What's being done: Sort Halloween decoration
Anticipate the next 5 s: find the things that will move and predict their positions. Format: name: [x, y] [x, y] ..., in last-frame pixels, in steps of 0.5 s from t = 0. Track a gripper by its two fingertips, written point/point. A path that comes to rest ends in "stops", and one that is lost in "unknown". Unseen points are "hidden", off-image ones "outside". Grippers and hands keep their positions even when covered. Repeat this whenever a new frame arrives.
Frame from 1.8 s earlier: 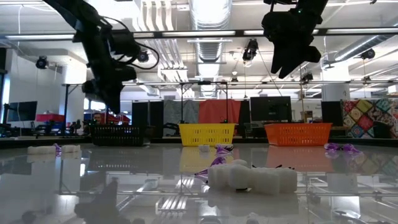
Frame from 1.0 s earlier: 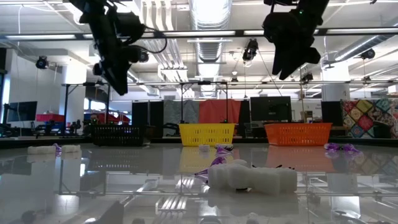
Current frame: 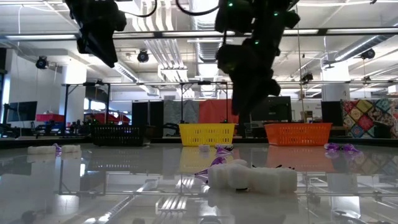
black toy spider: [227, 149] [227, 149] [227, 149] [227, 149] [222, 148] [215, 149] [213, 150] [213, 150] [213, 150] [212, 150] [211, 137]
robot's left gripper: [112, 66]/[114, 62] [105, 66]/[106, 62] [103, 60]/[104, 56] [102, 57]/[102, 53] [101, 57]/[102, 53] [98, 56]/[98, 52] stops
robot's right gripper: [234, 112]/[241, 116] [215, 127]/[224, 131] [217, 139]/[226, 142] [222, 155]/[232, 156] [226, 149]/[226, 149] [205, 114]/[206, 115] [206, 110]/[207, 111] [204, 126]/[214, 130] [211, 153]/[223, 154] [215, 159]/[219, 160] [214, 137]/[214, 137]

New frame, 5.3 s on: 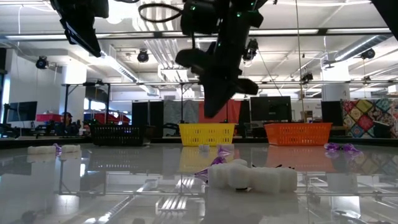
black toy spider: [210, 116] [213, 116] [216, 115] [218, 114] hidden hidden hidden hidden hidden hidden hidden
robot's left gripper: [98, 56]/[98, 52] [99, 55]/[99, 51] [99, 56]/[99, 51] [99, 56]/[100, 51] [92, 66]/[93, 62] [77, 92]/[78, 88] [47, 113]/[47, 110] [35, 131]/[34, 128] [33, 147]/[31, 145] [31, 155]/[29, 154] [36, 138]/[30, 136]
robot's right gripper: [209, 113]/[209, 113] [209, 109]/[209, 109] [215, 113]/[216, 113] [215, 113]/[219, 115] [213, 92]/[219, 95] [223, 78]/[229, 81] [219, 74]/[226, 78] [217, 71]/[224, 76] stops

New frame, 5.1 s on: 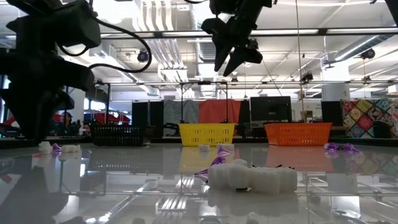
white plastic vampire fangs: [45, 147] [45, 147] [49, 147] [45, 147] [42, 142] [78, 110] [128, 59] [160, 22] [167, 13] [168, 11] [168, 10]
robot's left gripper: [38, 138]/[31, 136] [45, 142]/[34, 140] [48, 146]/[37, 145] [34, 154]/[25, 153] [45, 139]/[44, 139] [77, 110]/[77, 109] [139, 49]/[139, 49] [165, 15]/[165, 15] [171, 4]/[171, 4] stops
robot's right gripper: [217, 71]/[224, 76] [217, 71]/[224, 76] [217, 71]/[224, 76] [217, 71]/[224, 76] [217, 71]/[224, 76] [217, 69]/[224, 74] [207, 50]/[213, 58] [175, 17]/[179, 28] [166, 10]/[170, 20] [163, 9]/[168, 17] [166, 15]/[167, 16]

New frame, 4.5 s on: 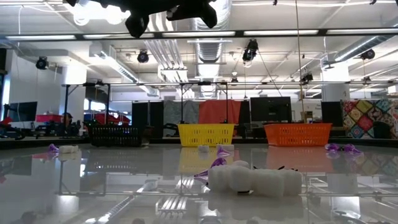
white plastic vampire fangs: [168, 11] [168, 10] [169, 9] [169, 8] [214, 63] [259, 93] [273, 104] [287, 115] [296, 121] hidden hidden
robot's left gripper: [173, 3]/[173, 3] [172, 3]/[172, 3] [172, 3]/[172, 3] [172, 4]/outside [156, 12]/[155, 5] [142, 38]/[142, 34] [135, 53]/[137, 51] [132, 59]/[134, 58] [131, 61]/[133, 59] [131, 62]/[134, 60] [133, 59]/[134, 56]
robot's right gripper: [163, 9]/[168, 17] [166, 15]/[167, 16] [166, 14]/[166, 15] [171, 23]/[172, 23] [215, 65]/[215, 65] [260, 93]/[260, 93] [289, 110]/[289, 110] [298, 119]/[301, 118] [293, 120]/[296, 120] [276, 117]/[279, 119] [259, 97]/[263, 101]

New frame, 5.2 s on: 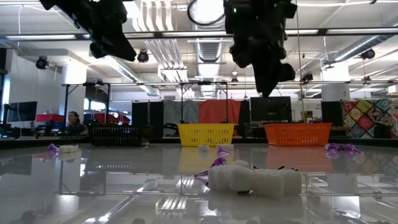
black toy spider: [275, 172] [275, 172] [275, 172] [275, 172] [276, 172] [278, 173] [275, 170] [299, 170] [328, 170] [340, 170] [344, 170]
robot's right gripper: [260, 88]/[265, 93] [245, 55]/[249, 65] [253, 68]/[259, 82] [255, 86]/[254, 103] [295, 150]/[288, 159] [308, 179]/[305, 182] [294, 163]/[294, 163] [280, 111]/[280, 111] [277, 107]/[277, 108] [288, 107]/[289, 109] [325, 112]/[331, 125]

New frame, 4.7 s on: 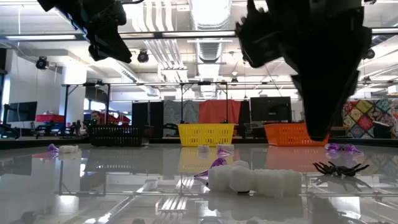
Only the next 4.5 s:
black toy spider: [340, 170] [346, 170] [351, 171] [358, 170] [361, 160] [317, 126] [239, 115] [220, 110] [218, 109] hidden
robot's left gripper: [129, 60]/[130, 57] [129, 60]/[130, 57] [129, 60]/[130, 57] [129, 60]/[130, 57] [129, 60]/[130, 57] [129, 60]/[130, 57] [126, 63]/[127, 59] [124, 64]/[125, 60] [120, 68]/[120, 64] [119, 68]/[120, 64]
robot's right gripper: [317, 118]/[319, 124] [325, 113]/[333, 129] [330, 158]/[339, 166] [358, 169]/[360, 169] [354, 146]/[354, 147] [288, 115]/[288, 115] [222, 107]/[222, 107] [211, 108]/[211, 108] [216, 111]/[216, 111] [213, 109]/[214, 110]

